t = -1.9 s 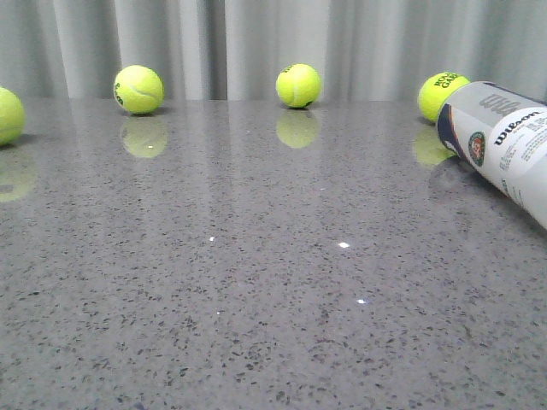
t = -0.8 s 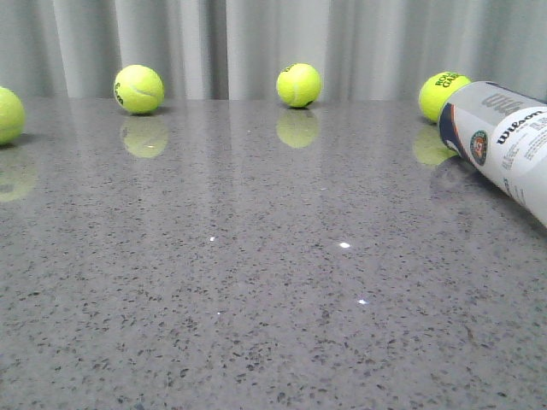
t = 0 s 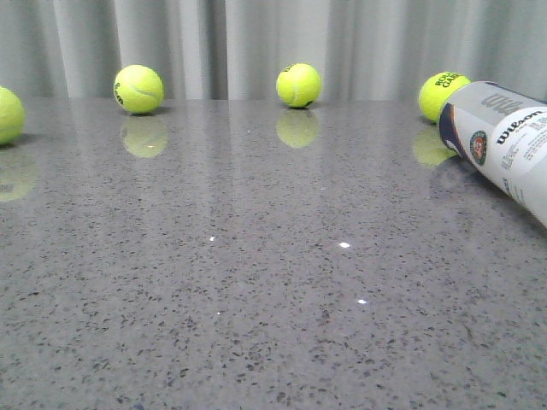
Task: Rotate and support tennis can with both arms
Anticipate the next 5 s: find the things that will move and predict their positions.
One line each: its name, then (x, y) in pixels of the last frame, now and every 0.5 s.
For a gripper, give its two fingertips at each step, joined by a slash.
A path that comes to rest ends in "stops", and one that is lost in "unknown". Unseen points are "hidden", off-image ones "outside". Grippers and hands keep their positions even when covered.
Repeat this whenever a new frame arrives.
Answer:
Wilson tennis can: (523, 148) (523, 148) (523, 148) (534, 149) (516, 113) (456, 71) (386, 83) (354, 117) (351, 152) (353, 156) (355, 161)
robot's right gripper: outside outside outside (507, 127)/outside (511, 127)/outside (418, 35)/(460, 44) (342, 85)/(343, 71) (339, 136)/(333, 119) (337, 155)/(330, 136) (337, 162)/(329, 141) (344, 90)/(338, 72)

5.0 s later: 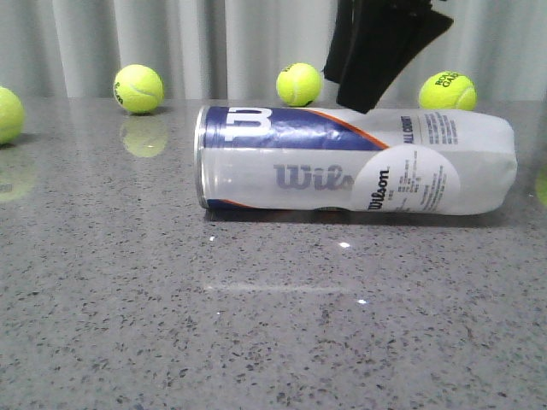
Wilson tennis can: (355, 161) (371, 199) (389, 244) (397, 264) (387, 240) (370, 201) (358, 174) (354, 163) (362, 178) (372, 204) (375, 211)
robot's left gripper: outside outside outside outside outside outside outside outside outside outside (36, 145)/(74, 72)
robot's right gripper: (344, 90)/(338, 72) (348, 42)/(348, 42) outside outside outside outside outside stops

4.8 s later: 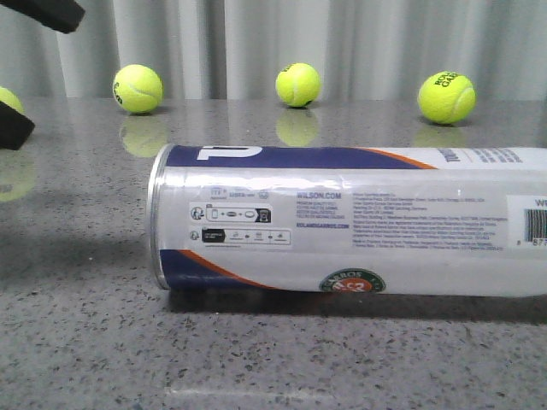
Wilson tennis can: (379, 220) (370, 197) (362, 175) (367, 169) (303, 77) (218, 18) (190, 45) (185, 48) (180, 49) (184, 49) (185, 49)
robot's left gripper: outside/(38, 45) (128, 170)/(160, 96) (211, 153)/(230, 102) (225, 114)/(227, 108) outside outside outside outside outside outside outside

